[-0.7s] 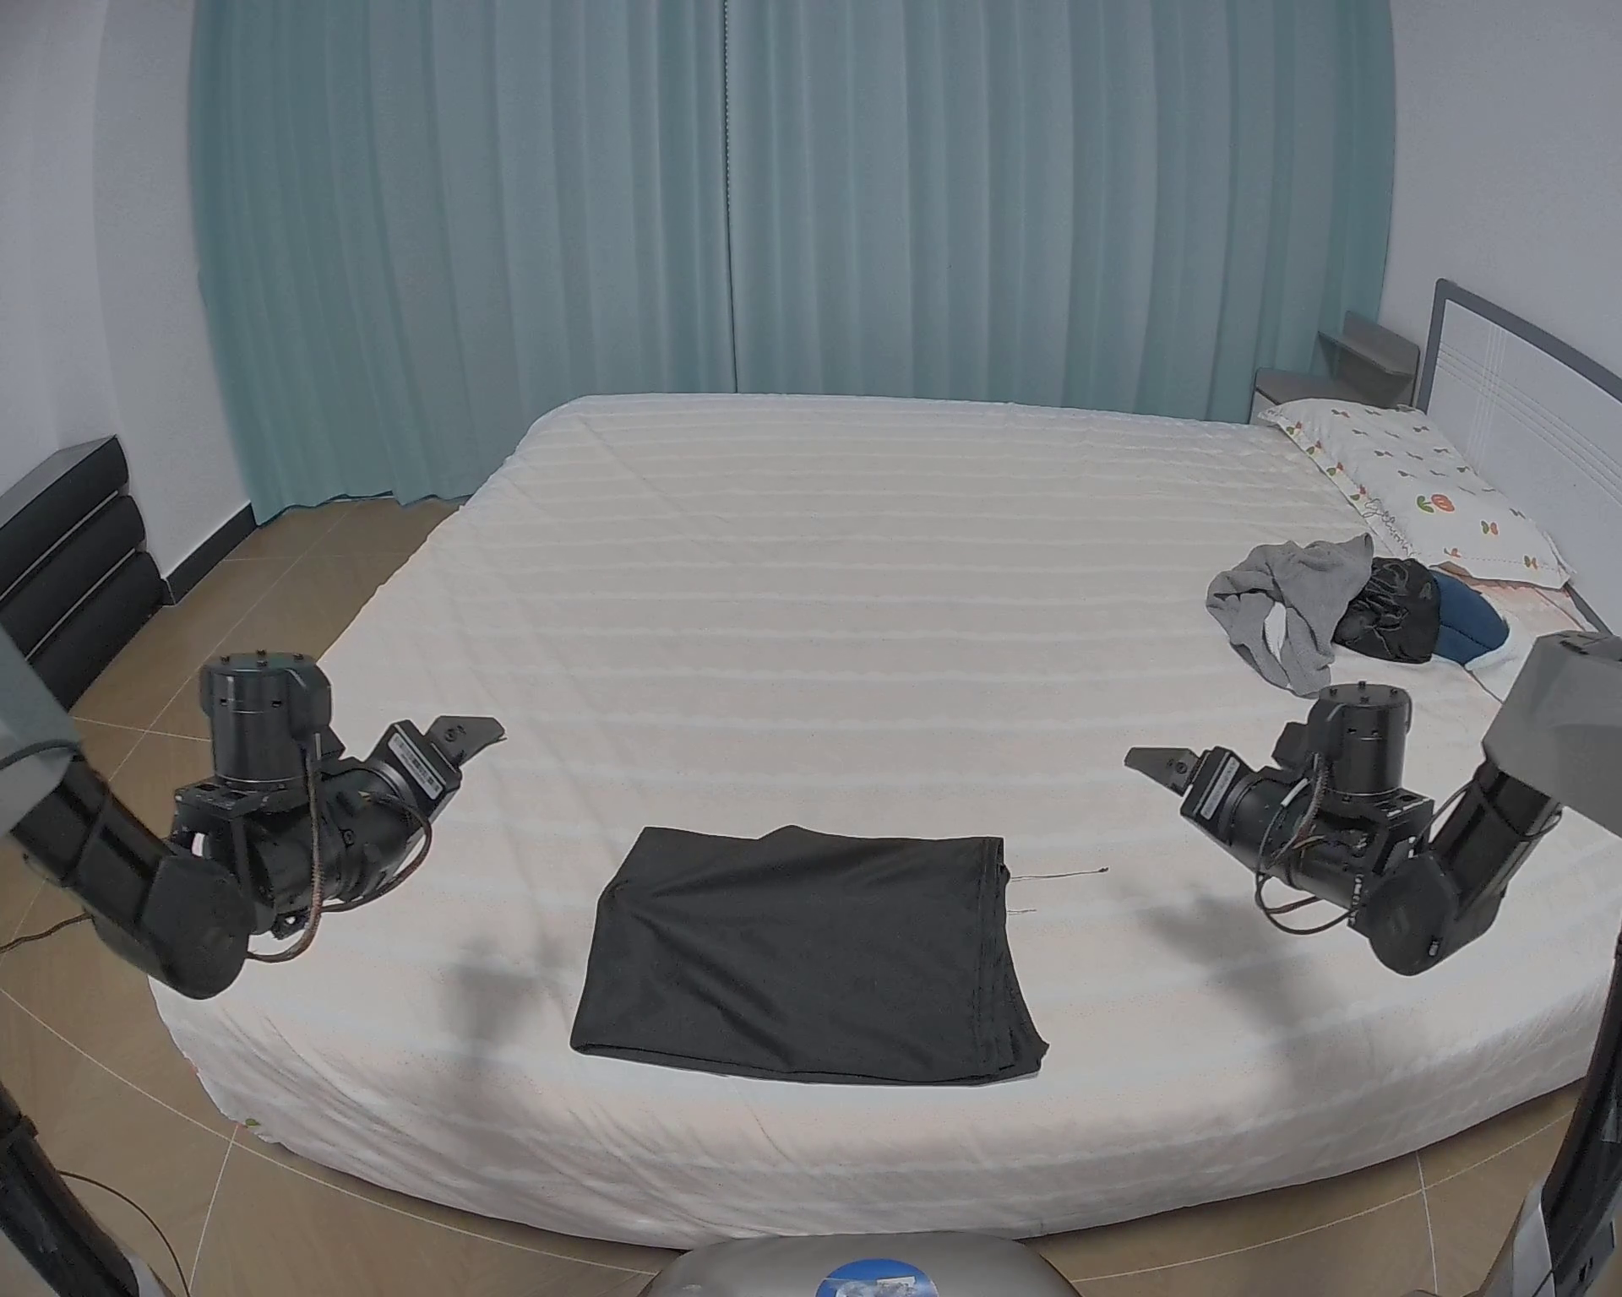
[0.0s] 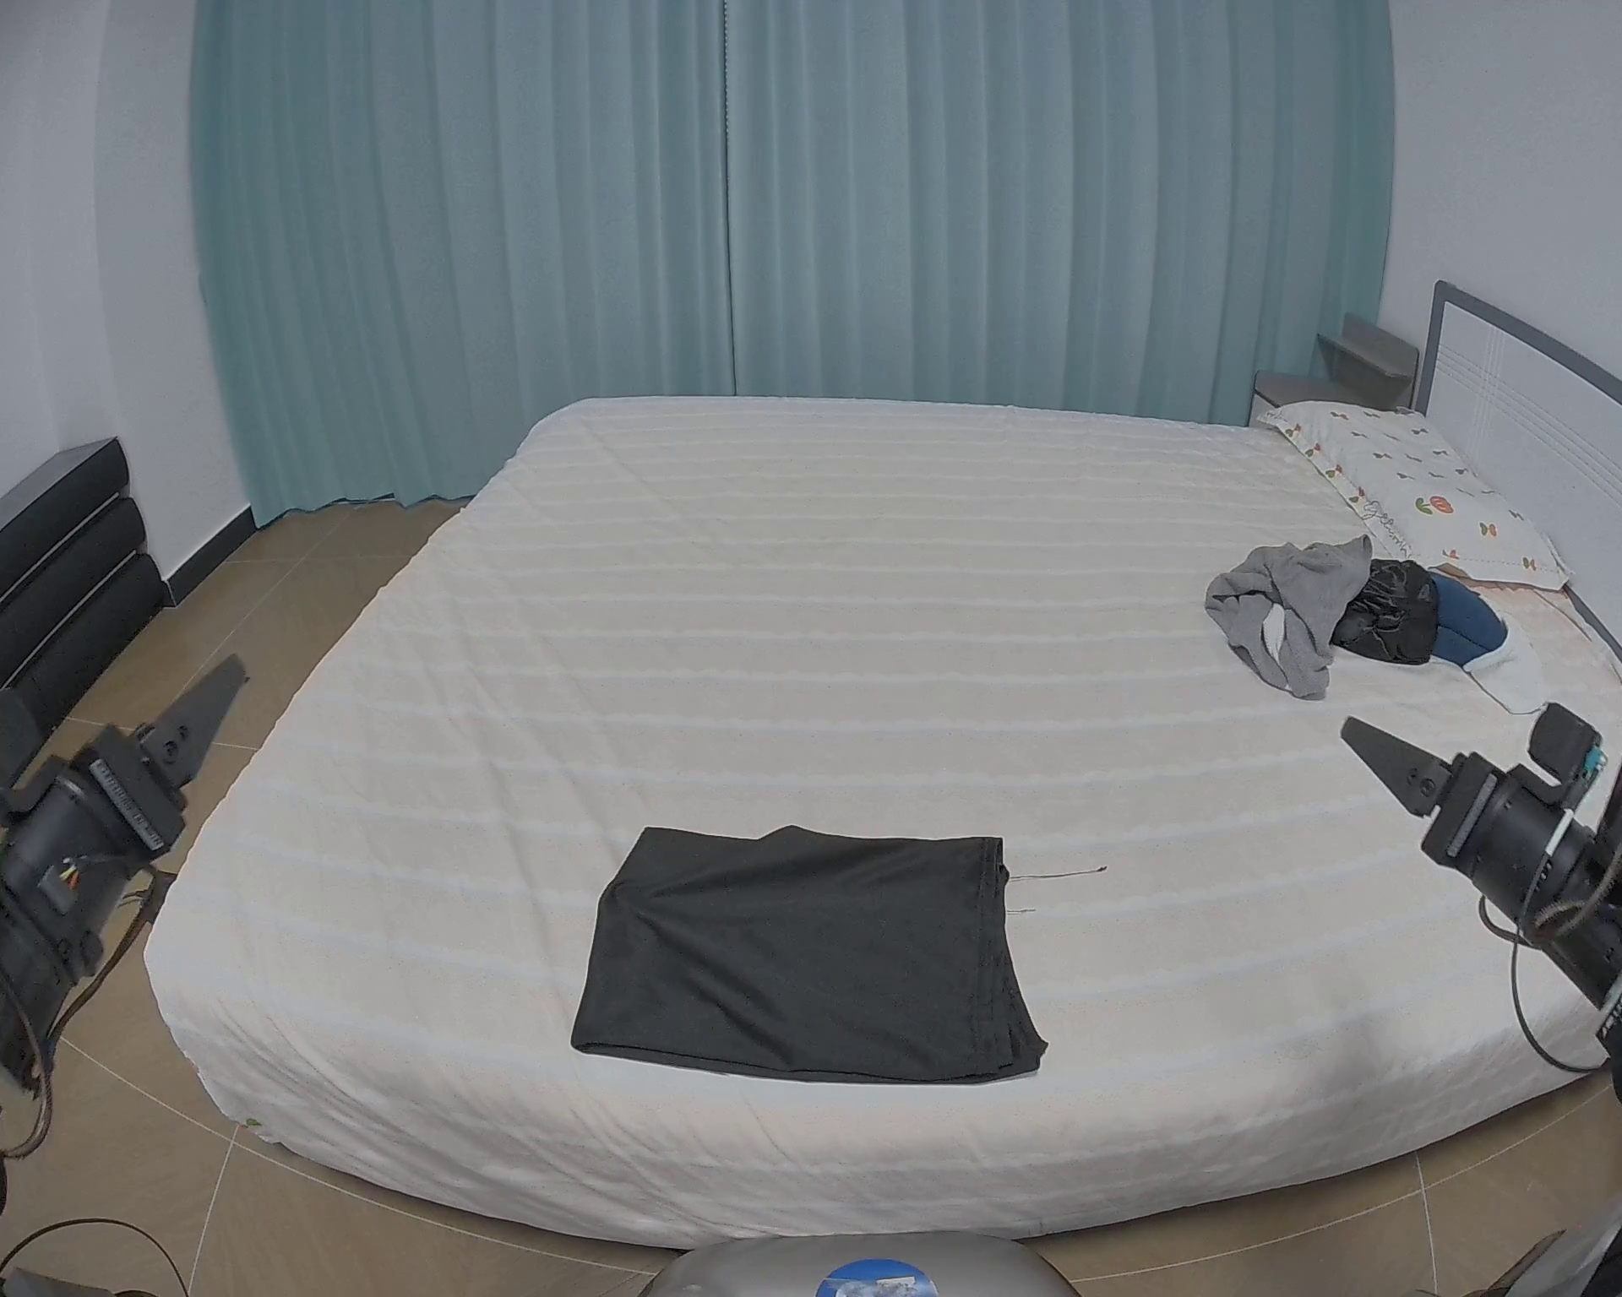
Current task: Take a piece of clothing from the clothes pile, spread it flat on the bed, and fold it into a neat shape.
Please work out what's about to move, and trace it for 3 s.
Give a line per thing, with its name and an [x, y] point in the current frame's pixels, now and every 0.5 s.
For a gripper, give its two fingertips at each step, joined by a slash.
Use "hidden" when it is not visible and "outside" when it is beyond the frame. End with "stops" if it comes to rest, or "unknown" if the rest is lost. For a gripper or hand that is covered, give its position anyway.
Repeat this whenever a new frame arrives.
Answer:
robot's left gripper: [145, 737]/[232, 669] outside/[66, 814] outside/[4, 939] outside/[59, 1055] [24, 1026]/[149, 1122] [72, 1061]/[201, 1151] [89, 1081]/[209, 1158]
robot's right gripper: [1358, 714]/[1426, 753] [1462, 865]/[1524, 849] [1483, 1107]/[1564, 1023] [1568, 1058]/outside [1559, 1081]/outside [1521, 1096]/[1616, 1011] [1518, 1096]/[1605, 1040]

